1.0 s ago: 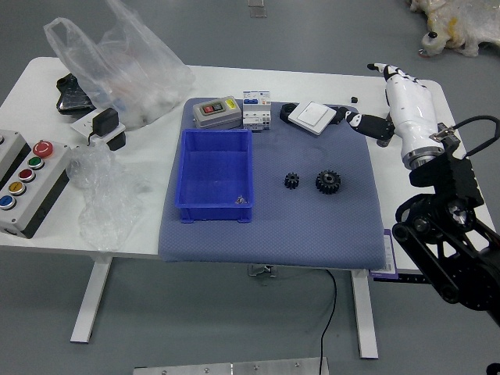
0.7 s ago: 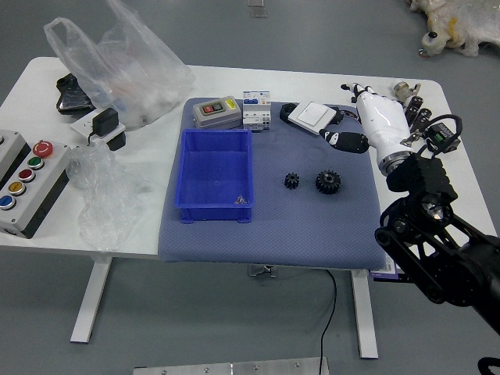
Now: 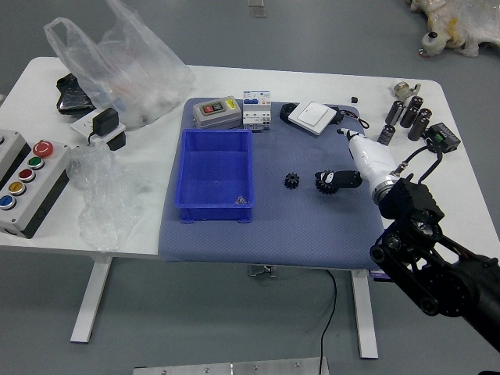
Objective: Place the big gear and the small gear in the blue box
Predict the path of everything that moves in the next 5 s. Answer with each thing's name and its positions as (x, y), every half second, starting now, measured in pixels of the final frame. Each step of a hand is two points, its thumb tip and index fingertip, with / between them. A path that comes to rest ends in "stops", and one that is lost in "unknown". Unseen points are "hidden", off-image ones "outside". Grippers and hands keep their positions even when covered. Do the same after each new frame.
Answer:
big black gear: (328, 182) (328, 182) (328, 182) (327, 184) (322, 166) (255, 127) (226, 146) (227, 152) (232, 173) (233, 177) (234, 177)
white and black five-fingered robot hand: (316, 176)/(338, 131) (313, 188)/(337, 150) (309, 198)/(330, 158) (320, 195)/(330, 172) (314, 179)/(324, 154) (252, 146)/(255, 112) (223, 164)/(223, 130) (226, 170)/(223, 136) (226, 162)/(225, 123) (270, 141)/(275, 103) (281, 171)/(286, 133)

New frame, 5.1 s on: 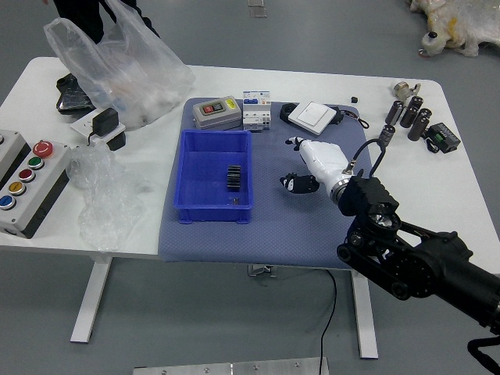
small black gear: (291, 180) (291, 181) (289, 176) (272, 154) (231, 164) (225, 190) (225, 201) stops
white and black five-fingered robot hand: (280, 180)/(286, 141) (282, 192)/(288, 158) (287, 184)/(287, 167) (272, 165)/(270, 146) (233, 175)/(228, 154) (230, 177)/(222, 144) (264, 138)/(268, 97) (349, 113)/(360, 73) (452, 125)/(451, 92) (494, 116)/(489, 86) (497, 116)/(491, 87)

